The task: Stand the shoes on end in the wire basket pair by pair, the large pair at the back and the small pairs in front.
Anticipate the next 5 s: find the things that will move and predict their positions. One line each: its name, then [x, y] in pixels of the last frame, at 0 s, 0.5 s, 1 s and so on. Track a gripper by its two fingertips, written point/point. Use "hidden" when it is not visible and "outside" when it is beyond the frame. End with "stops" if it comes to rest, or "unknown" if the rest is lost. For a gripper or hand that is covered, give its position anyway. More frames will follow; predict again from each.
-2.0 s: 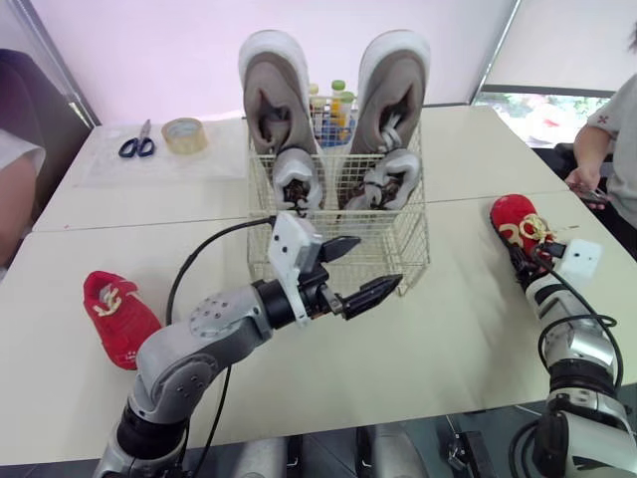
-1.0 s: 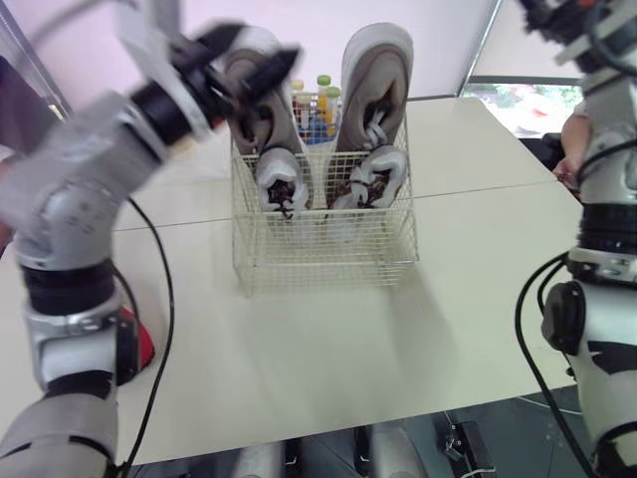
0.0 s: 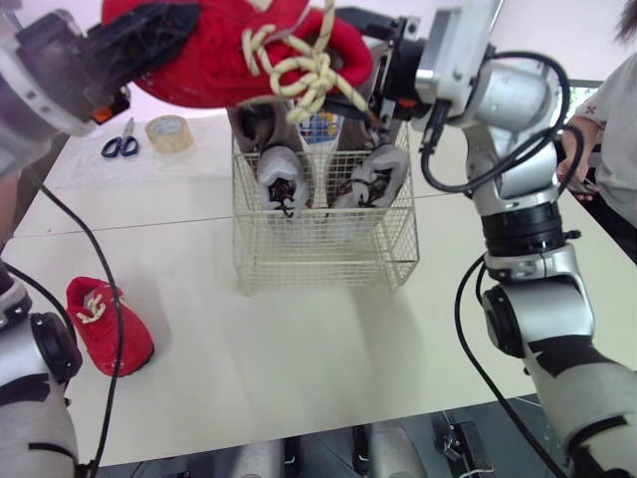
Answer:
red shoe with yellow laces: [239, 49] [200, 30] [186, 7] [235, 4] [259, 13] [311, 37] [394, 78] [409, 165] [401, 195] [393, 225] [392, 230]
left gripper: [184, 20]/[199, 10] [141, 6]/[160, 3] [123, 0]/[141, 0] [172, 0]/[190, 0] [186, 0]/[198, 0] [226, 20]/[237, 21] [249, 108]/[272, 115] [229, 156]/[254, 159] [235, 179]/[257, 181] [240, 202]/[261, 204] [236, 204]/[255, 205]
right gripper: [309, 95]/[323, 12] [345, 65]/[378, 6] [365, 4]/[372, 2] [309, 0]/[320, 0] [314, 0]/[328, 0] [369, 0]/[382, 0] [421, 33]/[435, 23] [416, 162]/[420, 120] [404, 196]/[407, 148] [392, 230]/[394, 176] [404, 211]/[398, 158]

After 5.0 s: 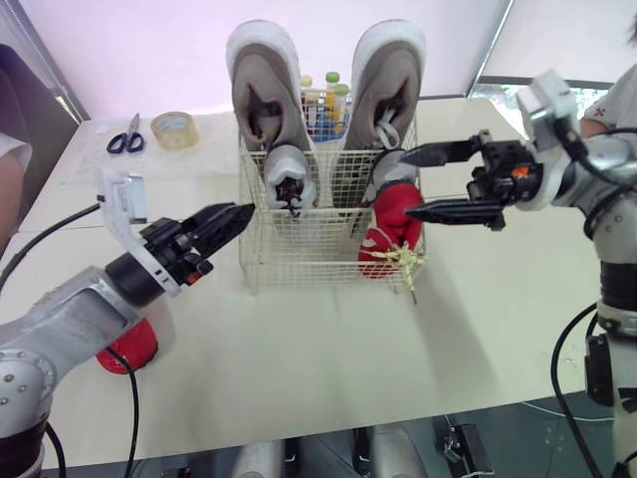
red shoe with yellow laces: [114, 325] [108, 330] [101, 336] [102, 335] [75, 315] [66, 167] [211, 117] [254, 156] [270, 187] [266, 213] [265, 230]
left gripper: [236, 204]/[255, 205] [48, 169]/[56, 176] [72, 303]/[79, 316] [85, 313]/[95, 320] [68, 290]/[83, 290] [42, 151]/[71, 172] [193, 92]/[212, 176] [244, 132]/[259, 209] [262, 166]/[281, 239] [254, 200]/[280, 262] [224, 231]/[259, 254]
right gripper: [404, 211]/[398, 158] [413, 283]/[362, 202] [403, 313]/[352, 245] [404, 311]/[355, 242] [400, 308]/[356, 237] [380, 241]/[352, 174] [384, 212]/[385, 161] [382, 216]/[384, 168] [380, 205]/[384, 161] [377, 198]/[382, 155] [372, 202]/[377, 158]

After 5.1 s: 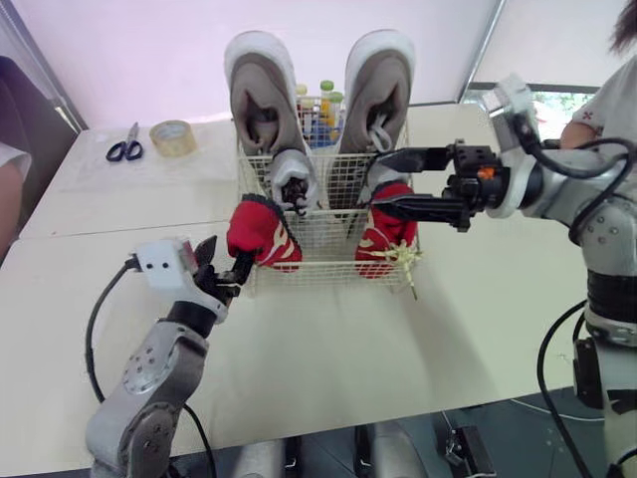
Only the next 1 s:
red shoe with yellow laces: [265, 233] [305, 237] [298, 239]
left gripper: [216, 236]/[253, 249] [208, 287]/[245, 292] [179, 305]/[211, 313]
right gripper: [370, 203]/[376, 159] [383, 225]/[388, 180] [415, 325]/[409, 274]

